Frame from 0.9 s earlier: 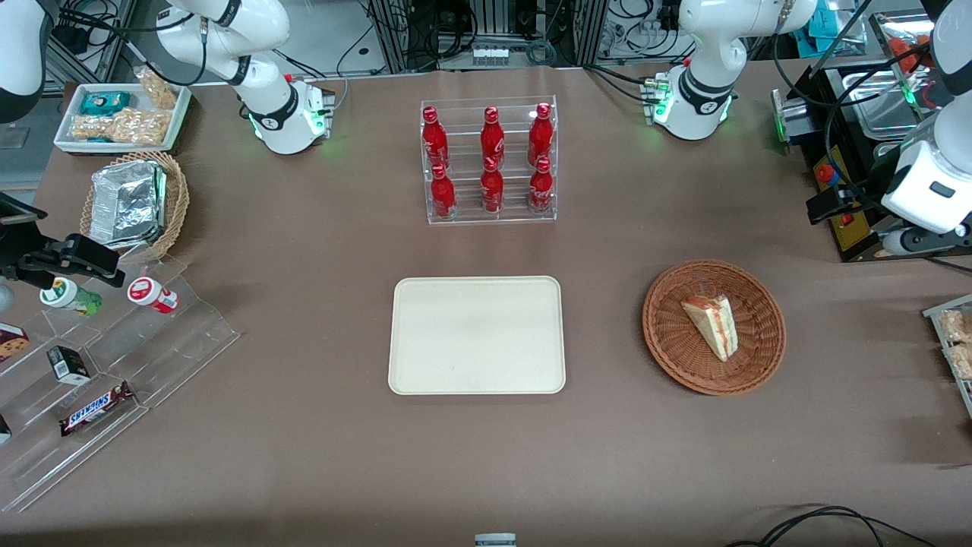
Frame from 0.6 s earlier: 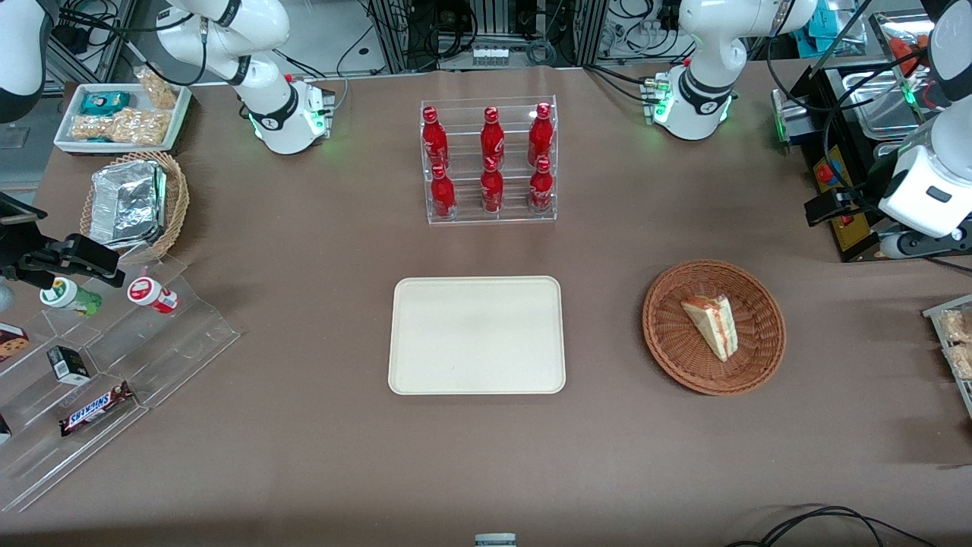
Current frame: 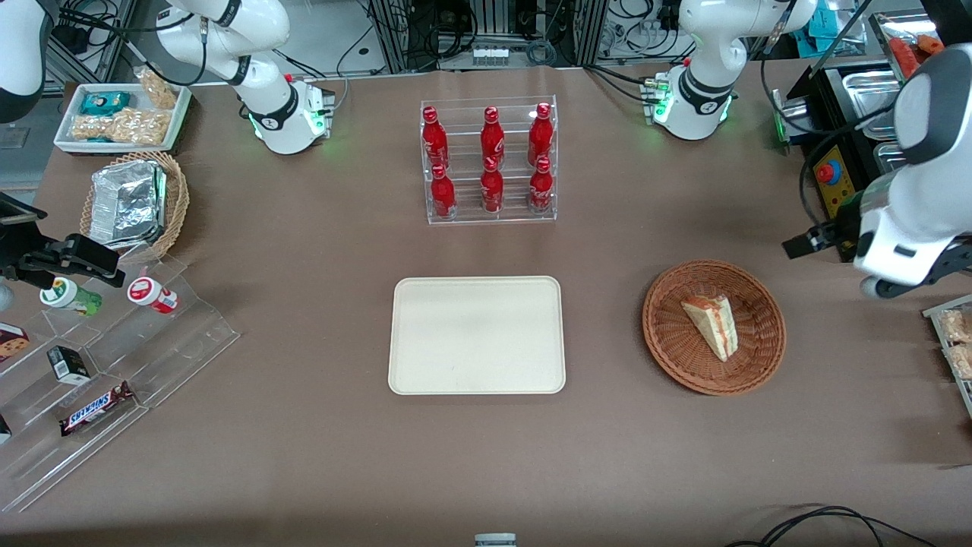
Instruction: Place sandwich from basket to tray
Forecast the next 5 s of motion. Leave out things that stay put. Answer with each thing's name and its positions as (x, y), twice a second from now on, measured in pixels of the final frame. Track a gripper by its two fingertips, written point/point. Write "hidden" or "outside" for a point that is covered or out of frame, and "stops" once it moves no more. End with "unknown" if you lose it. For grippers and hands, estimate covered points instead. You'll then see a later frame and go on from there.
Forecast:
triangular sandwich: (712, 325) (712, 325) (712, 325) (712, 325) (712, 325) (716, 322) (678, 317) (602, 313) (559, 314) (516, 315) (489, 315)
gripper: (788, 249)/(840, 225) (740, 313)/(781, 288) (723, 323)/(761, 299) (714, 335)/(748, 310) (701, 333)/(733, 309) (706, 322)/(720, 312) (694, 317)/(701, 313) (591, 287)/(599, 287) (502, 280)/(514, 279) (483, 304)/(497, 302) (474, 312)/(508, 308)

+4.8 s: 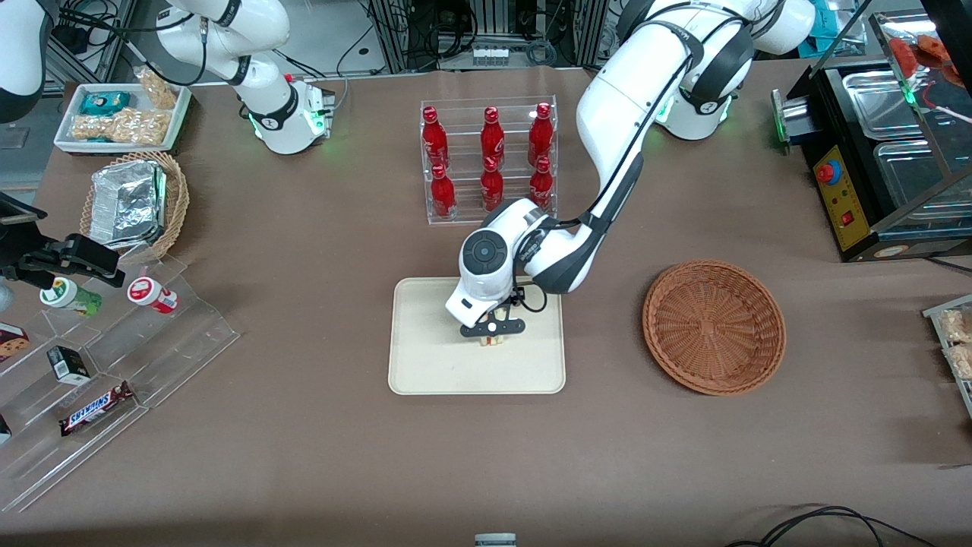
gripper: (479, 309)/(503, 307) (487, 314)/(528, 307) (593, 269)/(646, 264) (766, 228)/(820, 221) (801, 223)/(858, 211) (802, 210)/(858, 198) (800, 205)/(860, 196) (801, 186)/(866, 180) (788, 187)/(850, 183) (793, 189)/(854, 184) (800, 190)/(862, 184)

